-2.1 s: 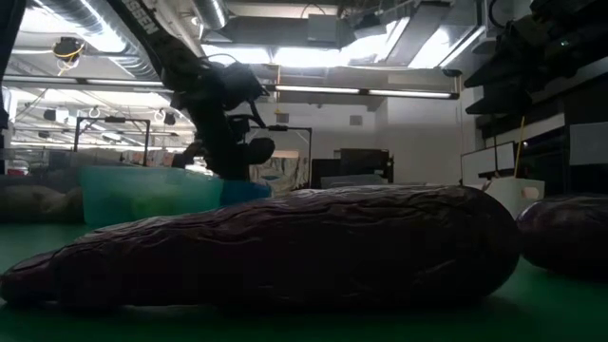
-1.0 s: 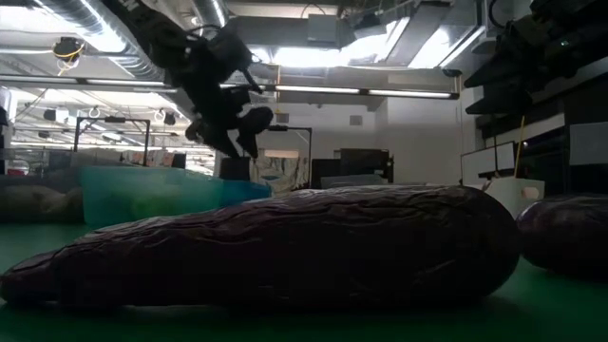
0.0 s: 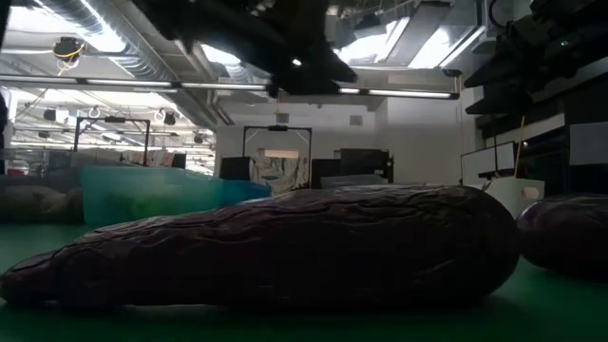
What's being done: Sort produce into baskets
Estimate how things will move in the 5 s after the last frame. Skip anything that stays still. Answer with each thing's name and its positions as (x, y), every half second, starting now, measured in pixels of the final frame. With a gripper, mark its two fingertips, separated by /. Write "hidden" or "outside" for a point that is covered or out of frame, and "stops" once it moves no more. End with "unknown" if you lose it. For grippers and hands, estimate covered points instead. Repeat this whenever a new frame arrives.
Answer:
small dark red fruit: hidden hidden hidden hidden hidden hidden (492, 180) (428, 168) (322, 148) (258, 136) hidden
robot's left gripper: (343, 93)/(357, 81) (458, 129)/(472, 120) (514, 177)/(527, 173) (515, 210)/(528, 208) (517, 243)/(532, 242) (521, 239)/(530, 238) (510, 215)/(517, 210) (437, 150)/(442, 144) (314, 133)/(319, 133) (228, 154)/(234, 158) (213, 179)/(227, 188)

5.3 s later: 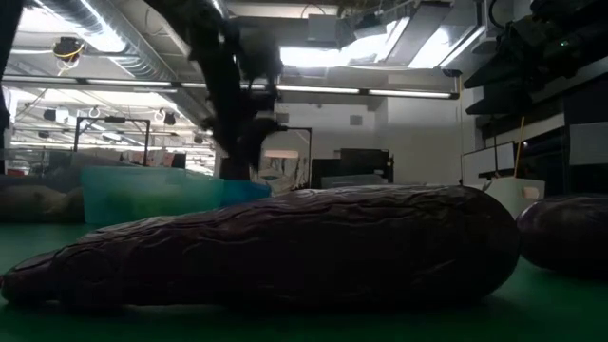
robot's left gripper: (242, 167)/(257, 172) (369, 45)/(382, 21) (490, 44)/(533, 8) (592, 122)/outside outside outside (516, 70)/(559, 6) outside (441, 29)/outside (479, 75)/(529, 54) (499, 88)/(560, 70)
robot's right gripper: (469, 88)/(470, 114) (468, 87)/(470, 114) (464, 98)/(467, 124) (461, 109)/(466, 133) (461, 109)/(466, 133) (461, 109)/(466, 133) (487, 51)/(465, 96) (538, 14)/(497, 70) (514, 41)/(489, 88) (508, 54)/(488, 97) (507, 55)/(488, 98)

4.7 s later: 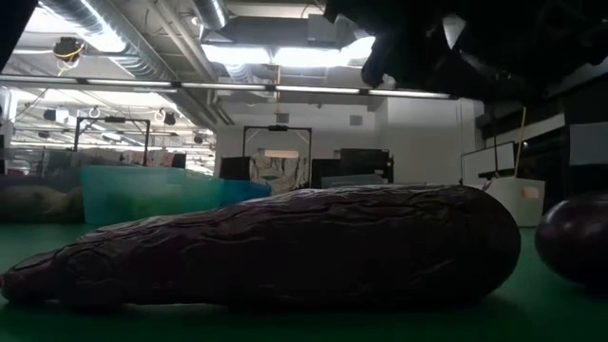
robot's left gripper: (495, 90)/(554, 69) (513, 124)/(579, 115) (560, 111)/outside (583, 72)/outside (574, 65)/outside outside (195, 43)/(216, 49) (173, 120)/(190, 123) (167, 150)/(181, 150) (179, 150)/(185, 148) (154, 176)/(162, 177)
robot's right gripper: (508, 54)/(488, 97) (506, 57)/(488, 99) (502, 62)/(487, 102) (501, 63)/(487, 103) (500, 64)/(487, 103) (501, 64)/(488, 104) (501, 64)/(487, 104) (501, 64)/(487, 104) (496, 69)/(486, 106) stops

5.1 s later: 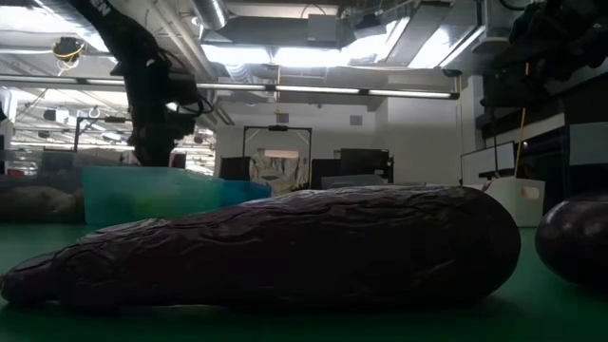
yellow lemon: hidden hidden hidden hidden hidden hidden hidden hidden (166, 169) (235, 120) (318, 122)
robot's left gripper: (156, 181)/(164, 182) (155, 192)/(162, 193) (155, 192)/(159, 193) (160, 182)/(160, 182) (164, 174)/(169, 174) (152, 183)/(165, 184) (152, 197)/(168, 200) (152, 202)/(163, 205) (169, 177)/(180, 178) (235, 127)/(248, 121) (318, 127)/(332, 117)

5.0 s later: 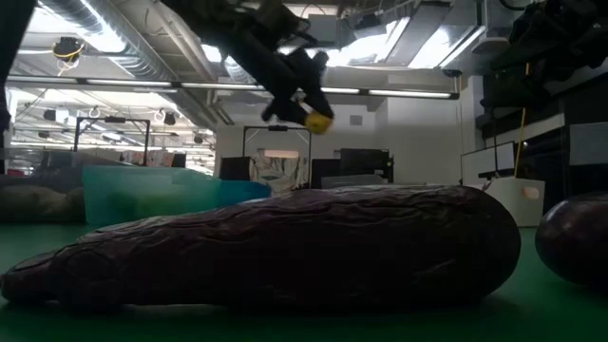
small glossy eggplant: (578, 239) (578, 239) (578, 239) (578, 239) (578, 239) (578, 239) (578, 239) (578, 239) (575, 238) (568, 236) (532, 128)
yellow lemon: (318, 122) (367, 139) (374, 164) (377, 181) hidden hidden hidden hidden hidden hidden hidden
robot's left gripper: (318, 127)/(332, 117) (364, 142)/(379, 132) (373, 169)/(390, 164) (378, 180)/(394, 180) (379, 170)/(401, 167) (424, 47)/(441, 20) (567, 51)/outside outside (606, 269)/outside outside (518, 159)/(567, 149)

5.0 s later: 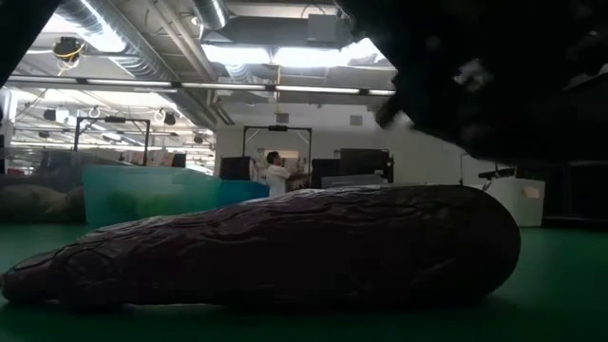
small glossy eggplant: (532, 128) (339, 65) (231, 36) (149, 65) (169, 103) (166, 123) (163, 136) (160, 116) (156, 117) (152, 123) (150, 126)
robot's left gripper: (518, 159)/(567, 149) (322, 74)/(343, 74) (209, 40)/(229, 41) (140, 75)/(161, 76) (164, 113)/(184, 105) (166, 136)/(182, 124) (169, 150)/(184, 137) (157, 124)/(178, 121) (134, 135)/(152, 131) (126, 140)/(150, 134) (152, 132)/(169, 123)

